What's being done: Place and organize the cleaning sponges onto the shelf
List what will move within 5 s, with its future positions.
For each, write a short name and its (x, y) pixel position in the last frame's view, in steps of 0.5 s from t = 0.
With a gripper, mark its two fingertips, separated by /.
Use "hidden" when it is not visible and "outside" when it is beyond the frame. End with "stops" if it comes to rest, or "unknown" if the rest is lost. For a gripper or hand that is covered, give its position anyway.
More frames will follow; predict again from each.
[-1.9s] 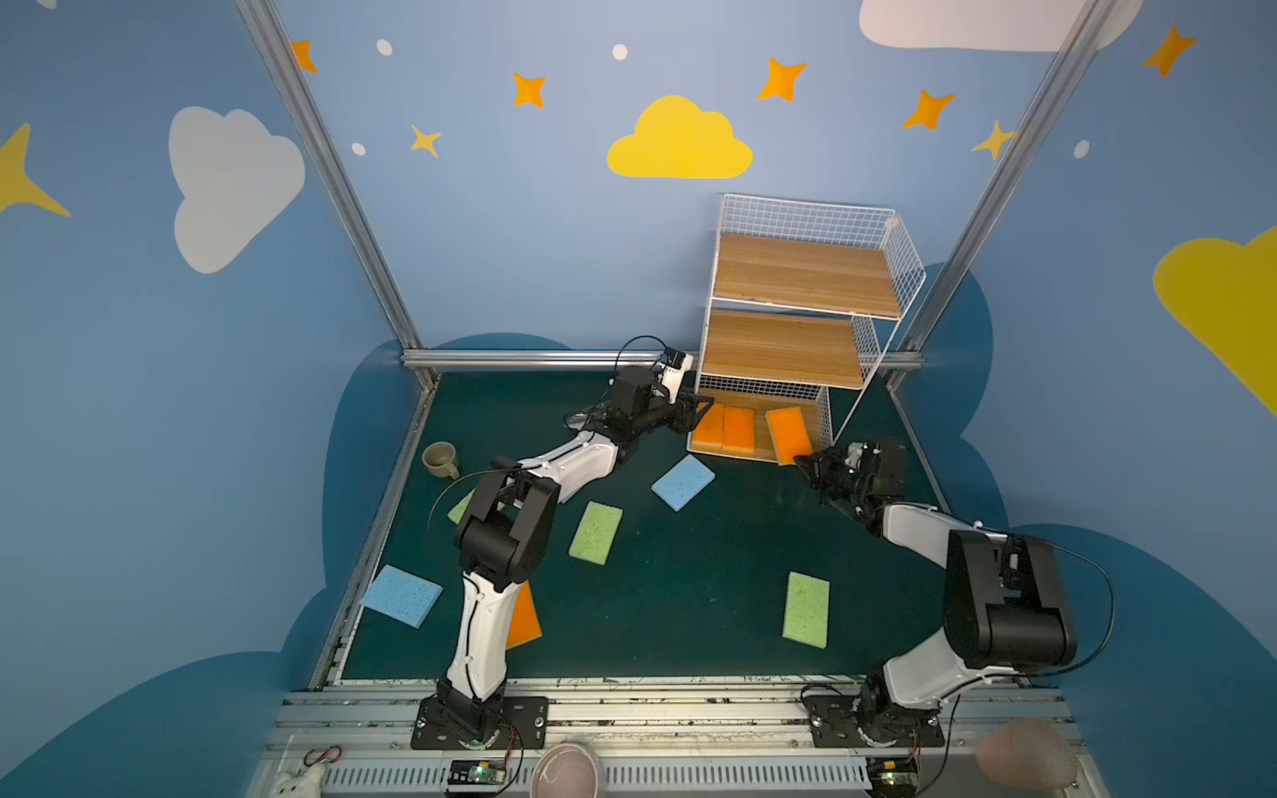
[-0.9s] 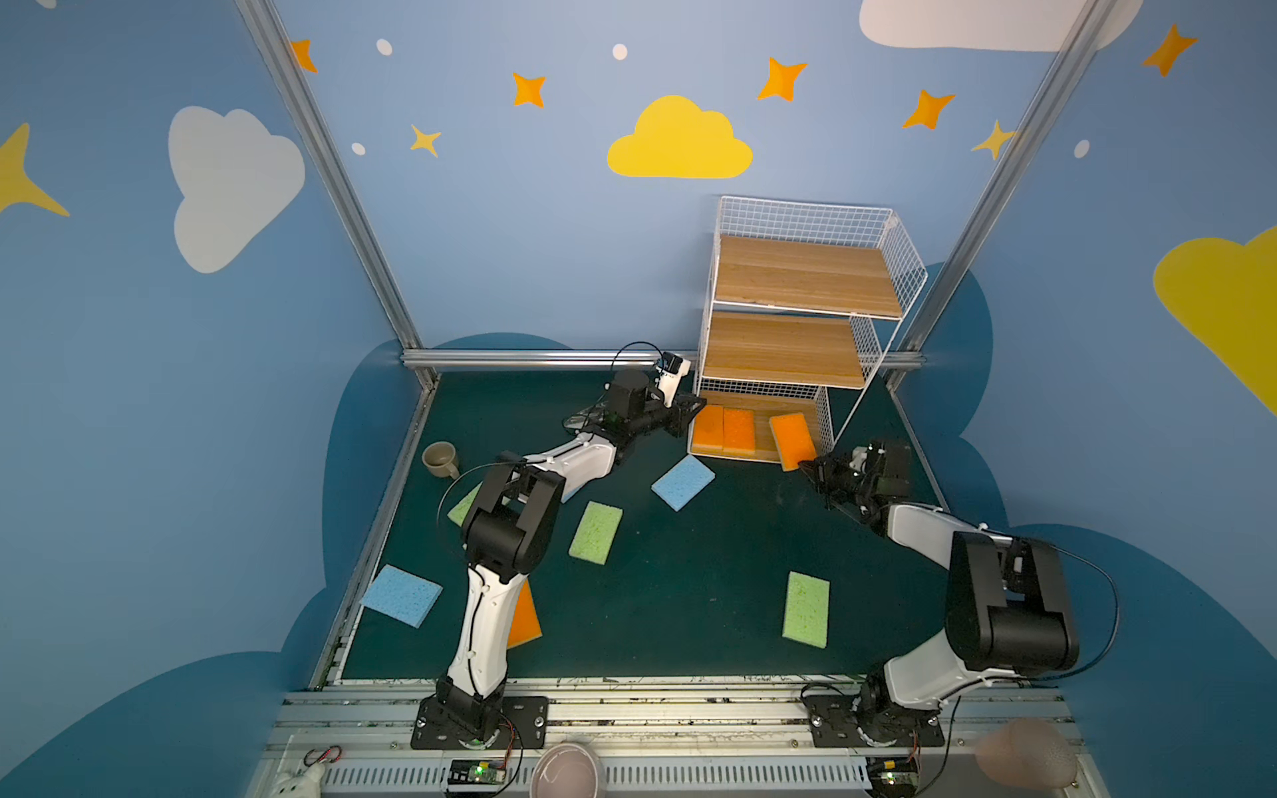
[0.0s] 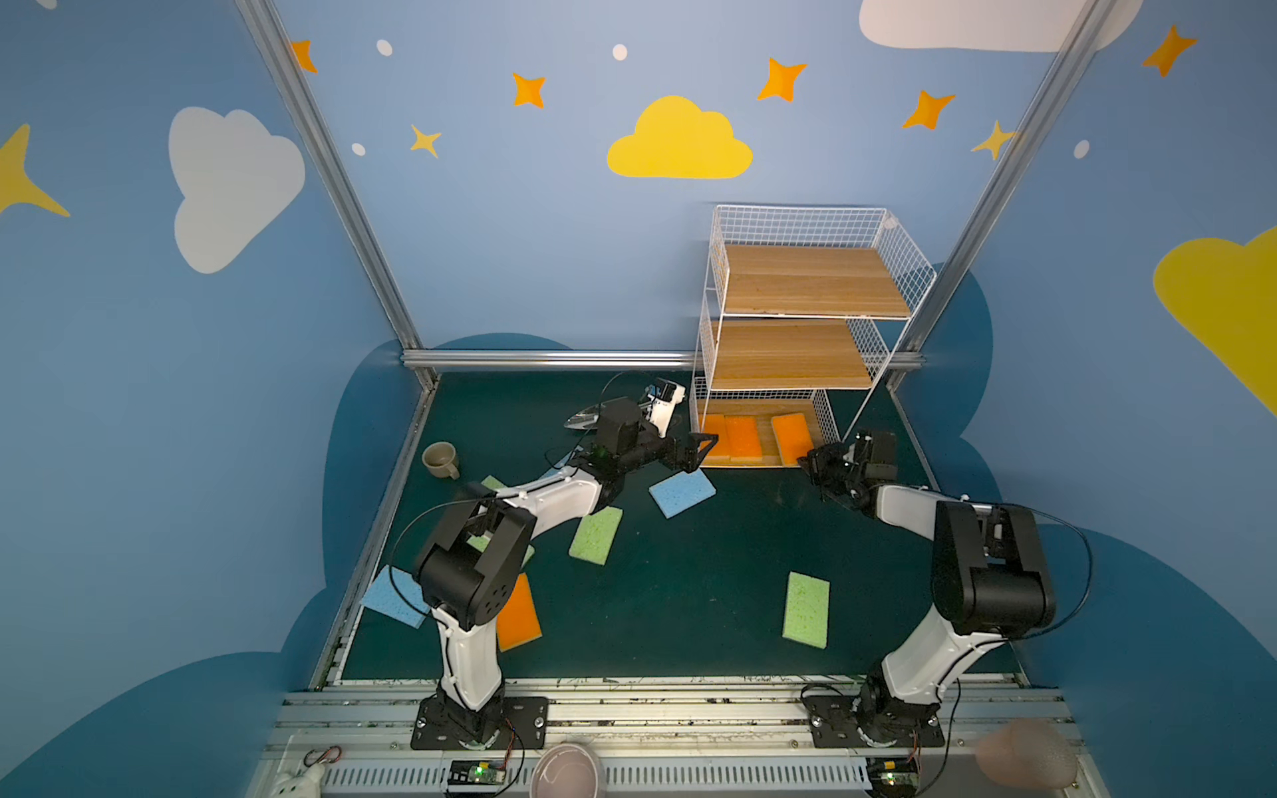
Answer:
left gripper: (718, 437)/(708, 451) (688, 465)/(680, 485) (672, 476)/(666, 497) (657, 486)/(653, 508) (649, 492)/(645, 515) (657, 482)/(652, 505) (678, 450)/(670, 469) (699, 410)/(689, 424) (708, 413)/(698, 427) (718, 432)/(708, 446) (712, 444)/(702, 459)

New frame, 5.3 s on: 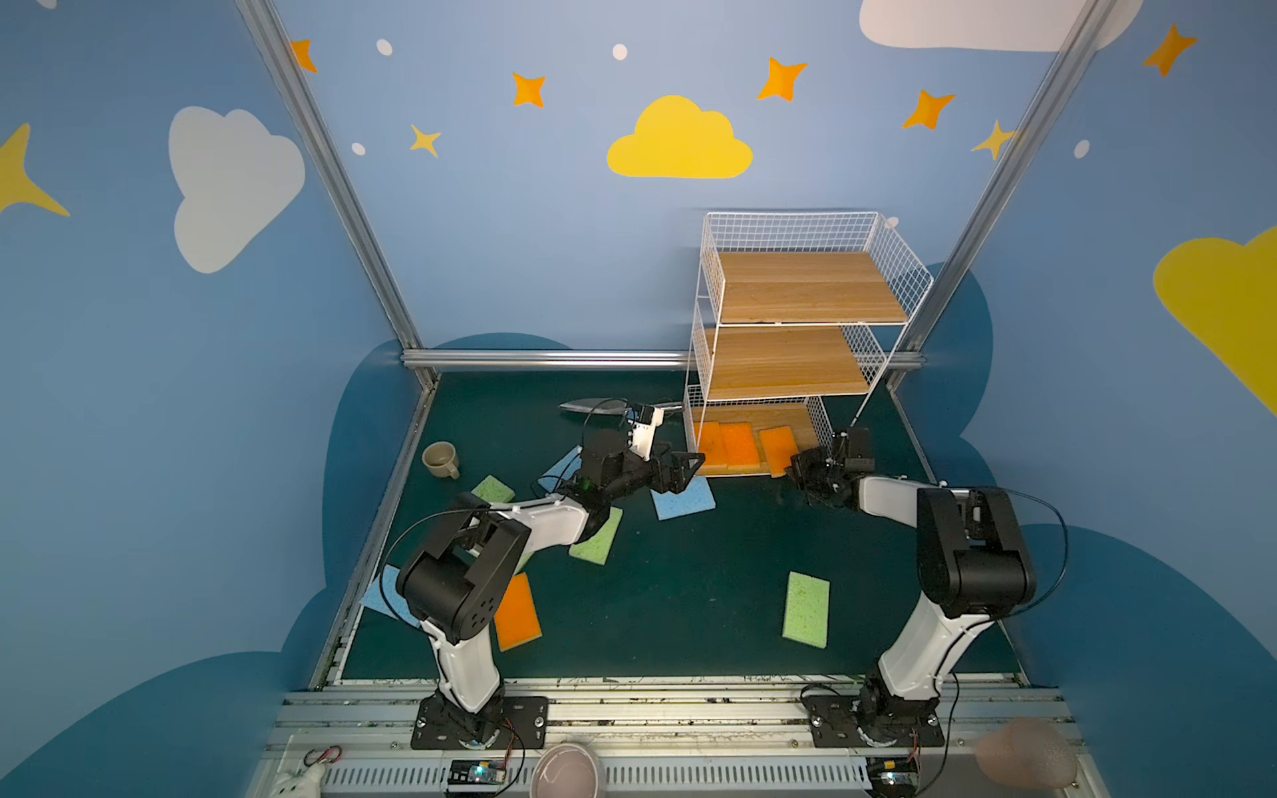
left gripper: (704, 455)/(694, 471) (706, 453)/(696, 469) (710, 450)/(700, 465) (710, 449)/(700, 465) (710, 449)/(700, 465) (710, 449)/(700, 465) (708, 453)/(699, 469) (699, 458)/(691, 474) (697, 460)/(689, 476) (685, 462)/(677, 481) (651, 483)/(646, 504)

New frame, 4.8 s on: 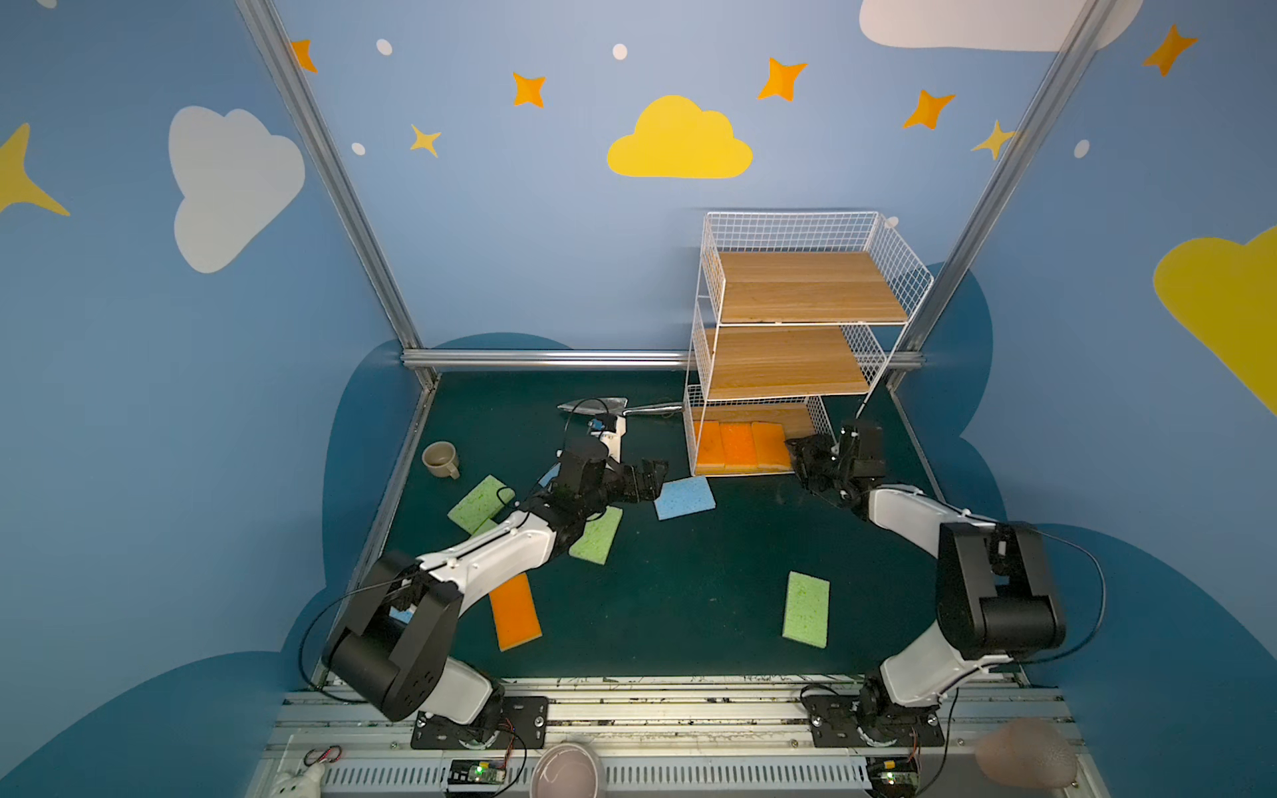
orange sponge: (515, 612) (515, 612) (515, 612) (578, 590) (672, 571) (706, 569) (721, 571) (748, 575) (750, 575) (749, 572) (736, 575)
green sponge: (595, 533) (595, 533) (595, 533) (608, 519) (621, 510) stops
left gripper: (668, 465)/(660, 487) (626, 510)/(624, 531) (584, 555)/(587, 575) (629, 563)/(631, 584) (716, 542)/(715, 567) (720, 547)/(715, 572) (701, 565)/(695, 589) (726, 570)/(720, 591) (722, 576)/(715, 594) (709, 577)/(704, 596) (696, 579)/(692, 598)
right gripper: (788, 443)/(794, 467) (781, 464)/(788, 486) (773, 486)/(782, 505) (770, 495)/(780, 513) (781, 500)/(792, 518) (792, 508)/(803, 525) (795, 516)/(805, 531) (790, 525)/(800, 539) (784, 531)/(793, 545) (774, 534)/(782, 547) (744, 529)/(752, 541)

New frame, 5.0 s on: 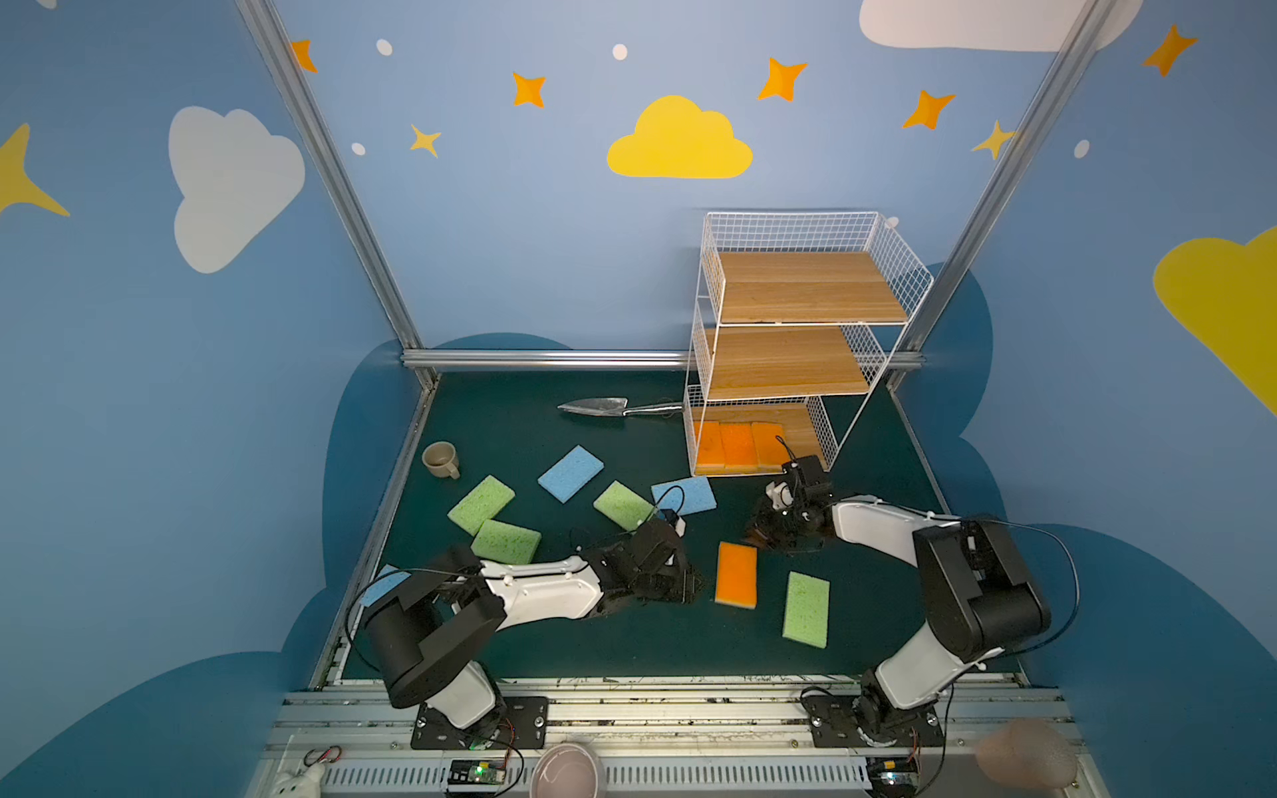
orange sponge: (736, 575) (734, 579) (744, 579) (741, 579) (739, 579) (737, 579) (739, 571) (760, 531) (795, 484) (816, 454) (809, 445)
left gripper: (696, 579)/(692, 598) (692, 581)/(688, 600) (739, 596)/(731, 612) (734, 590)/(725, 610) (716, 584)/(707, 607) (701, 581)/(694, 604) (691, 579)/(685, 602) (677, 568)/(672, 592) (669, 549)/(665, 573) (669, 533)/(665, 556) (673, 531)/(668, 553)
right gripper: (744, 529)/(752, 541) (736, 501)/(748, 513) (772, 523)/(784, 537) (770, 558)/(782, 571) (767, 574)/(778, 585) (761, 577)/(771, 586) (761, 572)/(769, 581) (781, 541)/(787, 549) (808, 502)/(814, 510) (824, 472)/(830, 480) (817, 463)/(823, 471)

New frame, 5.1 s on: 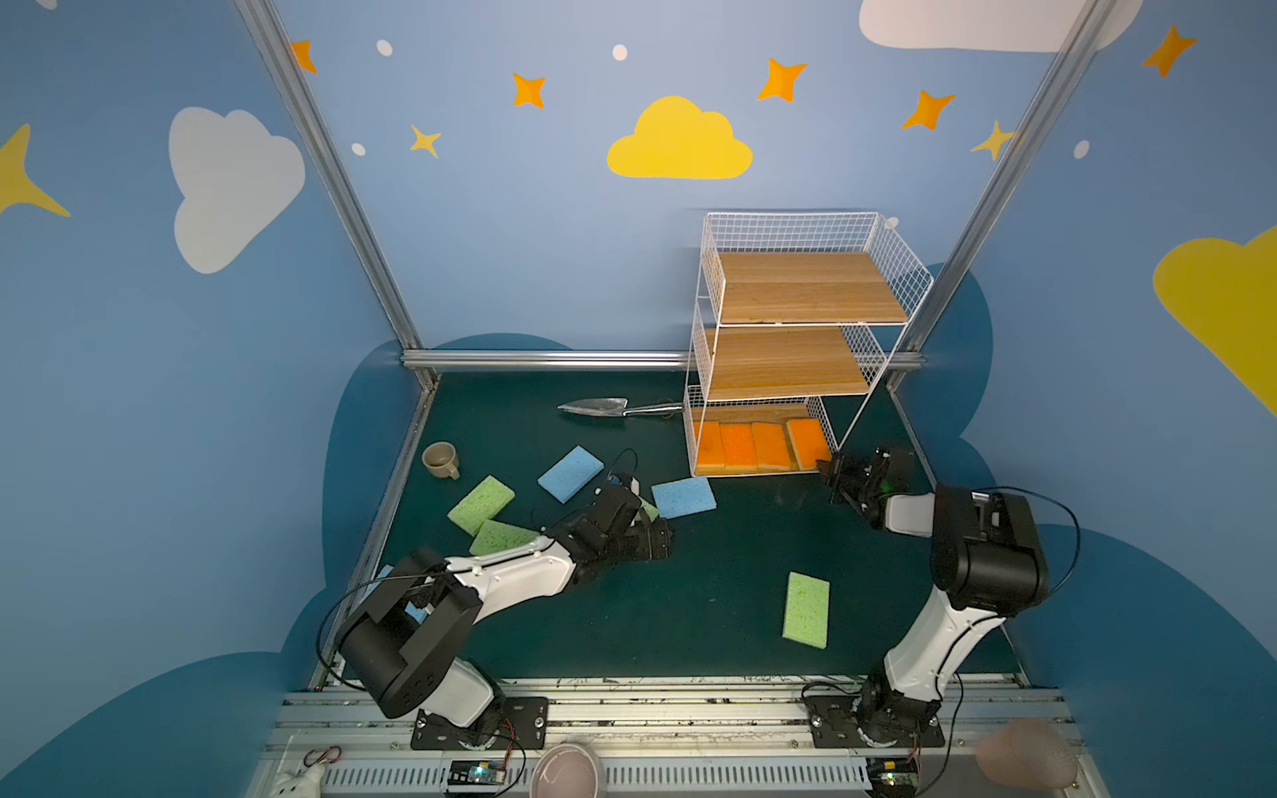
green sponge: (625, 509) (625, 509) (625, 509) (625, 509) (625, 509) (625, 509) (629, 510) (633, 512) (644, 531) (670, 555) (688, 533)
left gripper: (674, 531)/(668, 553) (674, 531)/(668, 553) (674, 533)/(668, 555) (664, 534)/(660, 558) (651, 540)/(646, 564) (634, 535)/(630, 557) (629, 515)/(626, 531) (626, 508)/(625, 522) (632, 525)/(631, 539) (658, 547)/(654, 559) (676, 525)/(672, 537)
right gripper: (816, 461)/(822, 469) (814, 456)/(818, 467) (814, 451)/(812, 467) (798, 472)/(807, 489) (747, 477)/(759, 490) (729, 495)/(743, 507) (743, 508)/(755, 521) (749, 516)/(761, 530) (735, 539)/(747, 551) (710, 563)/(720, 573) (700, 555)/(706, 563)

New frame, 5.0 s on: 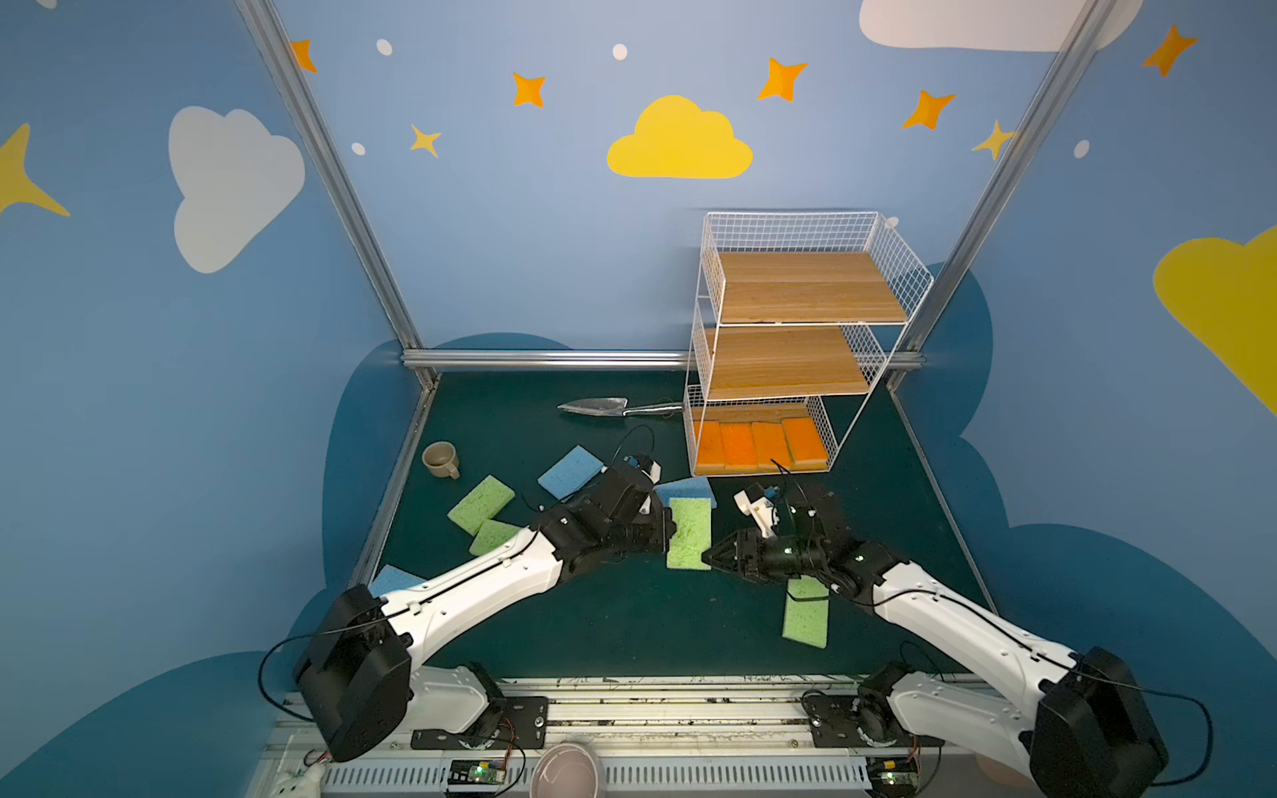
green sponge: (688, 533) (692, 505) (725, 473) (762, 417) (768, 367) (756, 357) (732, 357) (728, 367) (730, 370) stops
left gripper: (676, 525)/(672, 537) (678, 499)/(674, 509) (689, 495)/(684, 519) (658, 521)/(652, 547) (657, 523)/(651, 549) stops
right gripper: (700, 555)/(706, 563) (704, 531)/(712, 539) (734, 502)/(740, 510) (765, 450)/(771, 458) (772, 395)/(778, 403) (762, 381)/(768, 389) (740, 381)/(746, 389) (738, 383)/(742, 391) (738, 380)/(744, 396) (746, 387)/(754, 402) (751, 392)/(759, 403)

